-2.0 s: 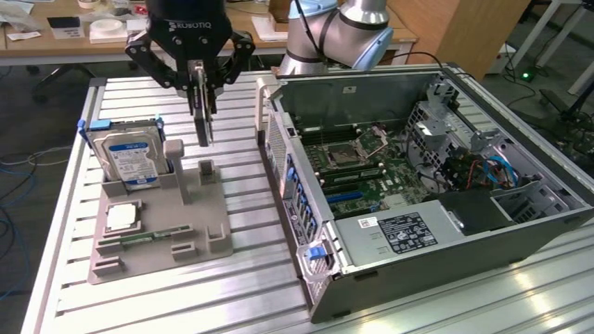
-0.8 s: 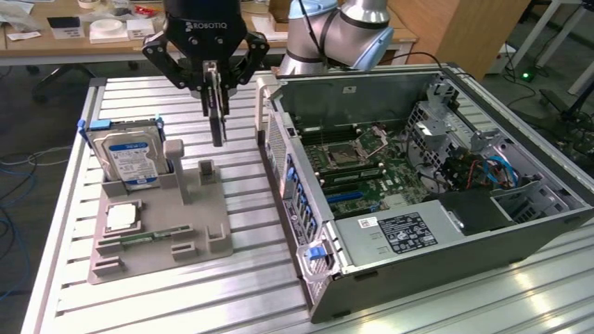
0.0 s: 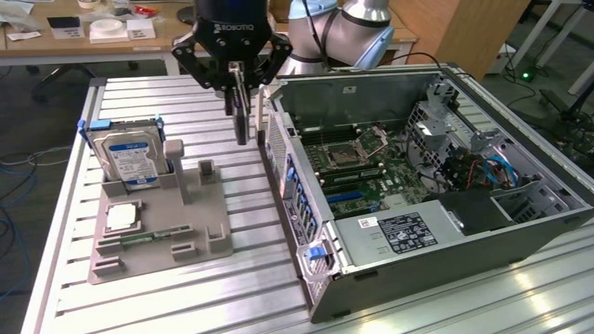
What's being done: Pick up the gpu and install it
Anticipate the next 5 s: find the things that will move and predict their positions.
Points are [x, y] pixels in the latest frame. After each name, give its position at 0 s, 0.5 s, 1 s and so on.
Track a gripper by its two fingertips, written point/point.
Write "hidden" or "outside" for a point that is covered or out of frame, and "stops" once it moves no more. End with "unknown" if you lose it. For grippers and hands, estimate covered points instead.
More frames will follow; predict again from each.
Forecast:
graphics card: [239, 100] [256, 98] [271, 97] [285, 96] [298, 95] [312, 94] [326, 93] [339, 92] [351, 91] [364, 90] [376, 88]
gripper: [244, 110]/[230, 111] [260, 109]/[246, 110] [274, 108]/[260, 109] [285, 107]/[272, 108] [298, 106]/[285, 107] [311, 105]/[298, 106] [323, 104]/[311, 105] [336, 103]/[324, 104] [348, 102]/[336, 103] [359, 102]/[347, 102] [370, 101]/[359, 102]

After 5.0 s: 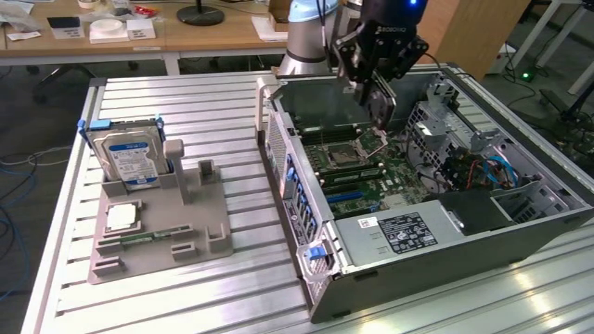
graphics card: [376, 88] [386, 87] [396, 86] [407, 84] stops
gripper: [370, 101]/[359, 102] [381, 100]/[370, 101] [390, 99]/[380, 100] [402, 99]/[392, 99] stops

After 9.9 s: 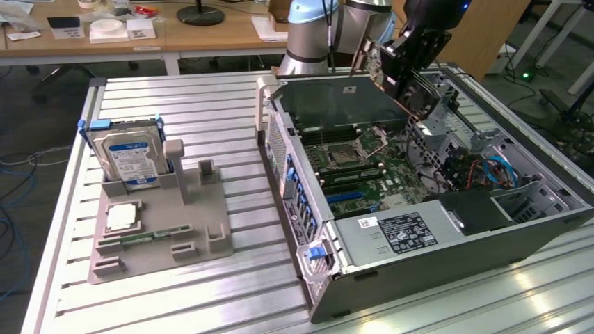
graphics card: [402, 80] [401, 80] [400, 80] [399, 80] [397, 80] [397, 82] [397, 84] [396, 85] [394, 87] [392, 89] [390, 91]
gripper: [399, 91]/[391, 94] [398, 91]/[391, 94] [397, 91]/[390, 95] [396, 91]/[390, 95] [395, 91]/[390, 96] [394, 91]/[390, 97] [395, 94]/[392, 99] [395, 96]/[392, 102] [394, 98]/[392, 104] stops

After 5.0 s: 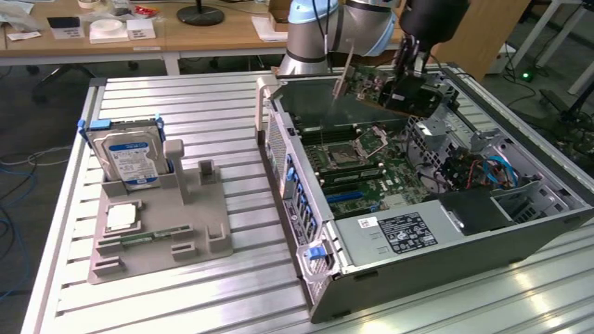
graphics card: [390, 91] [388, 94] [387, 96] [385, 99] [384, 102] [384, 105] [384, 108] [385, 110] [385, 112] stops
gripper: [391, 101]/[391, 108] [390, 103]/[390, 109] [389, 104]/[390, 111] [387, 107]/[389, 114] [386, 112]/[388, 119] [385, 114]/[387, 121] [383, 116]/[387, 123] [386, 117]/[390, 124] [386, 119]/[390, 126] stops

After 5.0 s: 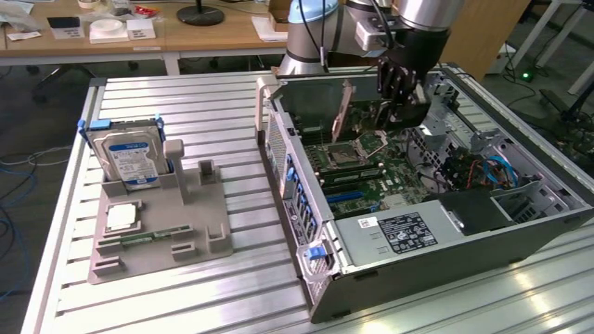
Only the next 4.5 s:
graphics card: [383, 115] [381, 118] [376, 121] [371, 124] [370, 131] [366, 135] [364, 140] [361, 145] [359, 148] [358, 150]
gripper: [384, 122]/[388, 129] [380, 123]/[384, 130] [379, 126]/[383, 133] [373, 130]/[377, 137] [372, 136]/[376, 144] [369, 141]/[373, 148] [366, 146]/[370, 153] [364, 150]/[368, 158] [362, 153]/[366, 161] [361, 158]/[365, 165]

